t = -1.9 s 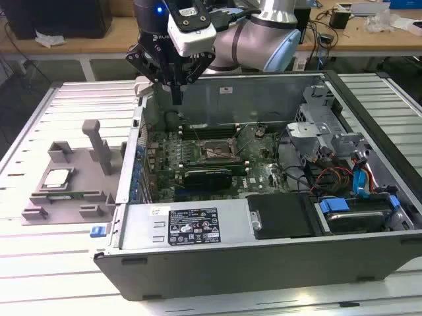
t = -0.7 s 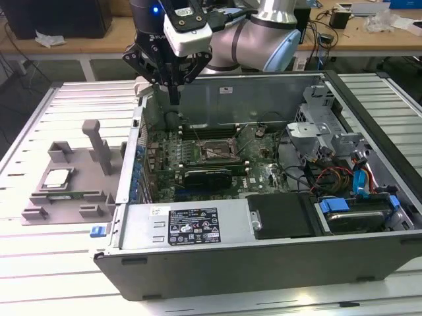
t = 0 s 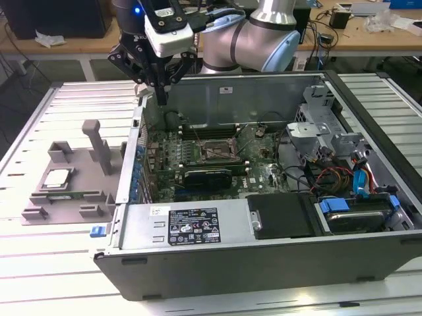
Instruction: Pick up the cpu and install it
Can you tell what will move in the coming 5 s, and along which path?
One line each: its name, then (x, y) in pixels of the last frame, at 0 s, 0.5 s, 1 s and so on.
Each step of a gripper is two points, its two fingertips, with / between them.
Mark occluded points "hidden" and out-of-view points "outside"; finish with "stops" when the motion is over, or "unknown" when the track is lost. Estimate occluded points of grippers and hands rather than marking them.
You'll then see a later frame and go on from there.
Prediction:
gripper: (165, 103)/(165, 103) (160, 103)/(160, 103) (155, 103)/(155, 103) (149, 103)/(149, 103) (142, 103)/(142, 103) (136, 103)/(136, 103) (130, 103)/(130, 103) (123, 103)/(123, 103) (115, 103)/(115, 103) (110, 103)/(110, 103) (106, 103)/(106, 103)

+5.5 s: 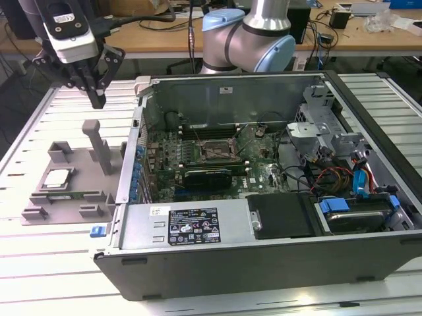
gripper: (101, 105)/(100, 105) (95, 107)/(94, 107) (88, 109)/(88, 109) (83, 112)/(82, 112) (79, 113)/(78, 113) (72, 116)/(71, 116) (69, 118)/(68, 118) (68, 120)/(68, 120) (68, 123)/(68, 123) (65, 125)/(65, 125) (62, 126)/(62, 126)

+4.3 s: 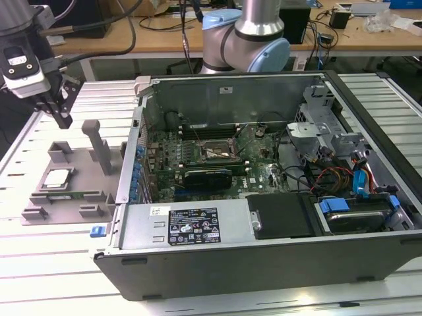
gripper: (67, 124)/(66, 124) (64, 125)/(63, 125) (59, 127)/(59, 127) (56, 129)/(56, 129) (56, 129)/(56, 129) (56, 130)/(56, 130) (56, 130)/(56, 130) (53, 132)/(53, 132) (51, 136)/(51, 136) (50, 140)/(50, 140) (51, 144)/(50, 144)

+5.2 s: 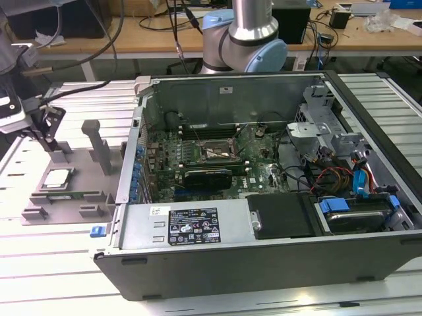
gripper: (51, 146)/(50, 146) (51, 151)/(50, 151) (50, 155)/(49, 155) (49, 160)/(49, 160) (51, 165)/(51, 165) (51, 166)/(51, 166) (52, 167)/(51, 167) (52, 170)/(52, 170) (53, 172)/(53, 172) stops

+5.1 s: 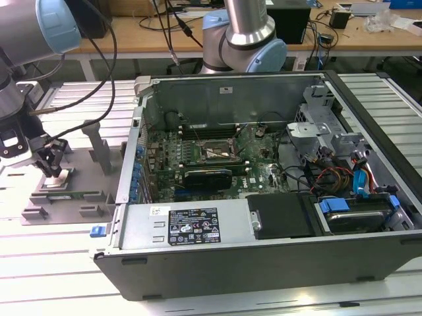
gripper: (55, 173)/(52, 173) (63, 172)/(43, 172) (66, 171)/(39, 173) (67, 174)/(41, 175) (69, 176)/(43, 177) stops

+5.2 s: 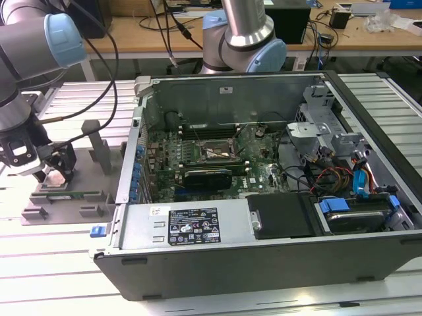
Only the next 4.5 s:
silver square CPU: (57, 178) (57, 178) (57, 178) (56, 177) (55, 176) (54, 175) (53, 173) (52, 170) (50, 167) (48, 164)
gripper: (68, 177)/(42, 178) (69, 177)/(43, 178) (68, 177)/(45, 178) (67, 178)/(47, 178) (67, 177)/(46, 178) (66, 175)/(45, 175) (64, 173)/(43, 173) (63, 171)/(42, 171) (61, 168)/(40, 168) (59, 165)/(38, 165)

